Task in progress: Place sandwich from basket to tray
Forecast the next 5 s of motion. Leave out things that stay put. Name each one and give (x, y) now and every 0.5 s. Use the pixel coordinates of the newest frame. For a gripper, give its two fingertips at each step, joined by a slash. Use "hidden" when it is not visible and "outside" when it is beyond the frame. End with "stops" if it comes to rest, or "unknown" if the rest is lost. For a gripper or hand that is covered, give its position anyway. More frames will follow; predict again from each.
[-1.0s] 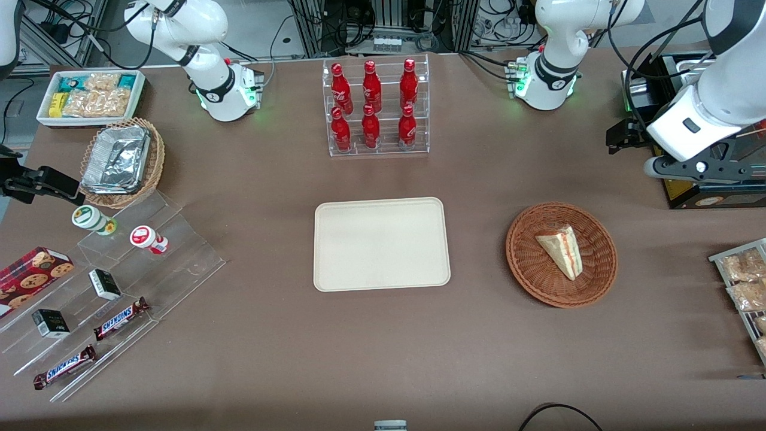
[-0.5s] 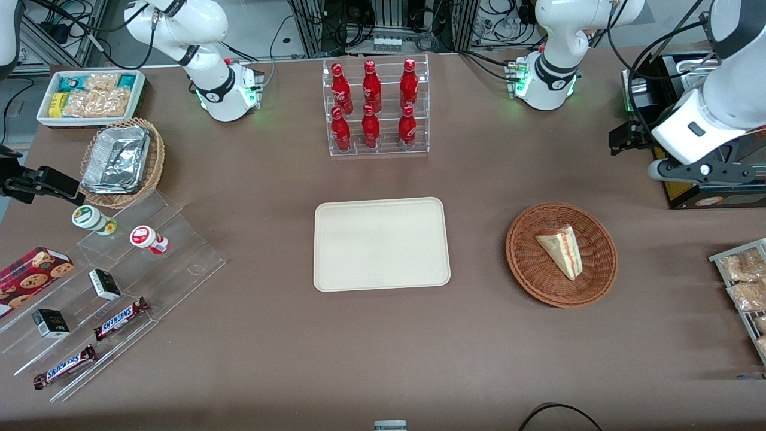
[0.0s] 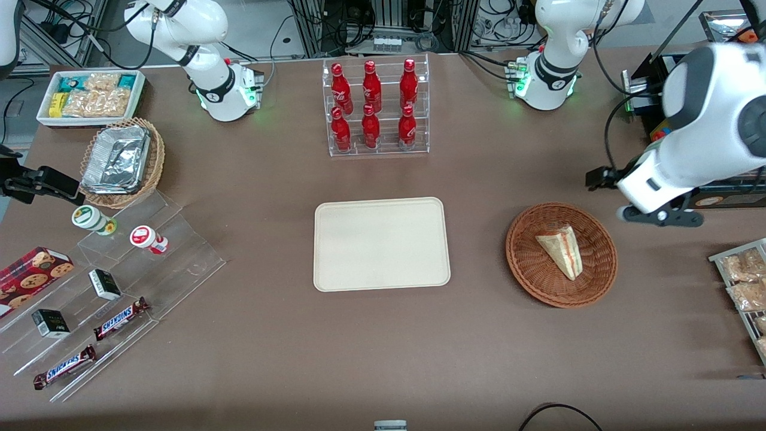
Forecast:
triangular sandwich: (561, 251) (561, 251) (561, 251) (561, 251) (561, 251) (544, 250) (526, 249) (500, 247) (436, 244) (387, 243) (383, 247)
gripper: (592, 187)/(635, 190) (567, 214)/(605, 215) (553, 236)/(584, 222) (552, 242)/(578, 224) (550, 246)/(576, 229) (553, 246)/(567, 236) (560, 238)/(565, 235) (497, 234)/(503, 232) (420, 226)/(426, 225) (383, 229)/(388, 229) (379, 234)/(386, 232)

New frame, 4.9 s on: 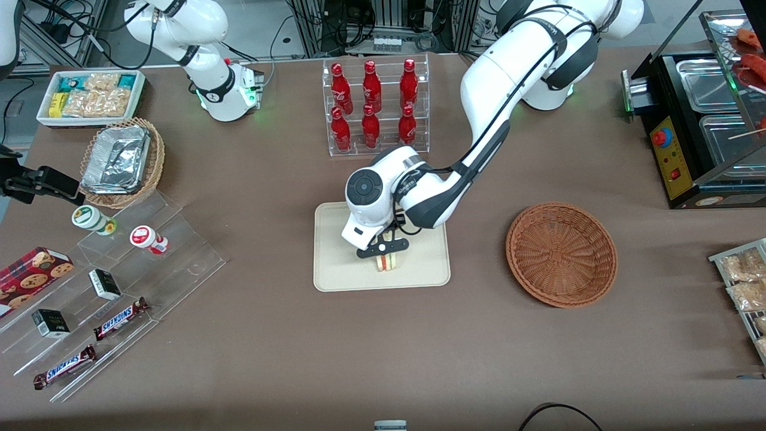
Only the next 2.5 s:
gripper: (380, 233)/(385, 232) (368, 238)/(392, 232) (390, 235)/(425, 226) (464, 246)/(503, 244) (533, 230)/(574, 233) (584, 204)/(627, 208)

